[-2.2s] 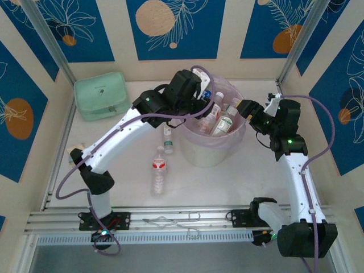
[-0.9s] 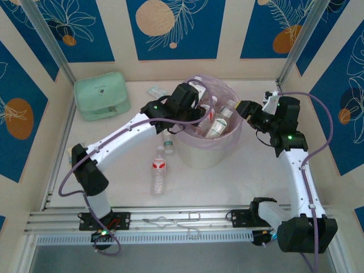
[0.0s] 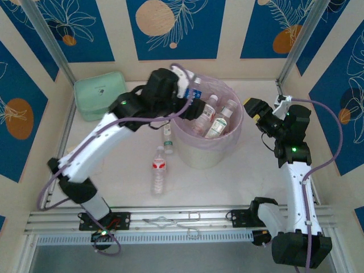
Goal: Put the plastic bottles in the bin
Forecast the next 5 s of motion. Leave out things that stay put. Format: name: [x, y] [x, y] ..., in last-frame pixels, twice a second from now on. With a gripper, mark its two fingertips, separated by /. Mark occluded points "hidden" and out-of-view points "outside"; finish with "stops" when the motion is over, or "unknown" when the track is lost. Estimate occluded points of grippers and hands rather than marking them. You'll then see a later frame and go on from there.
white bin with purple liner: [206, 121] [206, 121] [206, 121] [206, 121] [206, 121] [206, 121] [206, 121] [207, 120] [210, 118] [210, 115] [209, 113]
clear bottle with red label: [159, 171] [159, 171] [157, 170] [153, 166] [139, 108] [184, 96] [209, 97] [212, 100] [215, 97] [213, 96] [207, 96]
robot's left gripper: [181, 93]/[201, 104] [138, 140]/[160, 143] [145, 180]/[164, 179] [146, 175]/[157, 175] [130, 129]/[142, 130] [184, 92]/[194, 97] [187, 106]/[202, 116] [194, 99]/[206, 107] [205, 95]/[215, 101] [204, 85]/[214, 91] [191, 90]/[200, 97]
robot's right gripper: [246, 101]/[253, 111] [245, 100]/[252, 111] [243, 100]/[250, 111] [242, 101]/[249, 112] [243, 101]/[250, 112] [243, 103]/[251, 113] [243, 103]/[251, 113] [243, 102]/[251, 113] [242, 103]/[250, 111] [242, 105]/[245, 108] [239, 102]/[243, 105]

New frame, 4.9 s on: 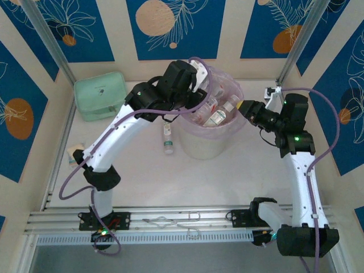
clear bottle with red label: [208, 96] [206, 98] [209, 105] [214, 106] [219, 95] [222, 84] [220, 70] [220, 80] [220, 87] [218, 90] [218, 90]
robot's left gripper: [194, 88]/[203, 94] [183, 94]/[191, 101] [190, 101]/[196, 110] [197, 104]/[202, 114] [195, 95]/[204, 115] [173, 89]/[192, 106] [172, 95]/[192, 105] [170, 98]/[189, 106] [169, 101]/[187, 109] [170, 101]/[188, 109] [143, 90]/[164, 96]
robot's right gripper: [238, 105]/[241, 107] [231, 96]/[244, 78] [218, 112]/[219, 81] [204, 117]/[203, 90] [204, 105]/[205, 90] [216, 72]/[223, 59] [219, 53]/[228, 45] [214, 68]/[222, 62] [210, 77]/[218, 71] [205, 75]/[214, 70] [203, 86]/[221, 79]

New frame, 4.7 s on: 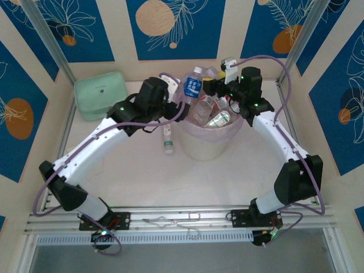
small bottle with green-banded label: [168, 138] [168, 138] [168, 138] [166, 136] [163, 136] [162, 136] [162, 136] [156, 126] [150, 92] [172, 99] [195, 105]
robot's left gripper: [165, 96]/[185, 105] [142, 103]/[161, 107] [153, 130]/[170, 129] [160, 135]/[170, 133] [148, 127]/[156, 126] [135, 117]/[155, 115] [149, 136]/[166, 129] [150, 133]/[160, 129] [152, 84]/[166, 85] [201, 99]/[213, 104] [197, 96]/[216, 102]
robot's right gripper: [204, 81]/[218, 75] [206, 78]/[224, 70] [218, 78]/[234, 74] [243, 93]/[258, 96] [244, 102]/[258, 107] [246, 105]/[258, 110] [248, 110]/[262, 114] [250, 109]/[264, 114] [250, 106]/[262, 111] [245, 105]/[256, 110] [240, 99]/[251, 103]

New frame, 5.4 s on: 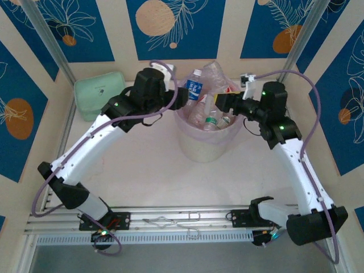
white bin with purple liner: [208, 116] [208, 116] [207, 116] [189, 116] [168, 116] [154, 116] stops
clear bottle with red label: [221, 85] [221, 85] [221, 85] [203, 85] [183, 85] [169, 85] stops
small bottle with green-banded label: [213, 110] [213, 110] [213, 110] [194, 110] [172, 110] [156, 110] stops
clear bottle with blue label: [192, 94] [191, 94] [191, 94] [173, 94] [153, 94] [139, 95] stops
robot's left gripper: [168, 88]/[185, 91] [163, 96]/[179, 98] [152, 97]/[173, 99] [88, 124]/[109, 115] [80, 140]/[98, 127] [87, 142]/[104, 131] [100, 135]/[119, 130] [99, 135]/[119, 132] [103, 130]/[123, 129] stops
robot's right gripper: [216, 95]/[226, 94] [216, 94]/[227, 93] [237, 100]/[252, 103] [218, 105]/[229, 107] [178, 111]/[188, 112] [207, 100]/[223, 99] [230, 126]/[249, 128] [229, 124]/[248, 124] [232, 130]/[251, 131] stops

